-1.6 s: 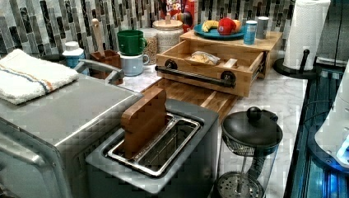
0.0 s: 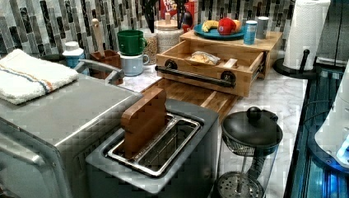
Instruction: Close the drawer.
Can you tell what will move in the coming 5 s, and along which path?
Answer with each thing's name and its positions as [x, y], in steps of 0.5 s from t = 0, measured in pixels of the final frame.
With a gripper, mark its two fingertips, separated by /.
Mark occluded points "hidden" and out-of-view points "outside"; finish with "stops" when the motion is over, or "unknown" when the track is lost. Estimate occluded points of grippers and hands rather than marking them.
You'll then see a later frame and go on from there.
wooden drawer with black handle: [209, 67] [209, 67] [209, 67] [209, 67] [212, 65] [214, 63] [217, 60] [223, 55] [226, 51] stops
black robot gripper: [152, 32]/[179, 29] [162, 53]/[180, 51] [172, 73]/[181, 72] [181, 88]/[183, 88] [188, 81]/[190, 81] [192, 79]/[195, 79] [196, 76]/[198, 76] [202, 69]/[204, 69] [208, 64]/[210, 64] stops

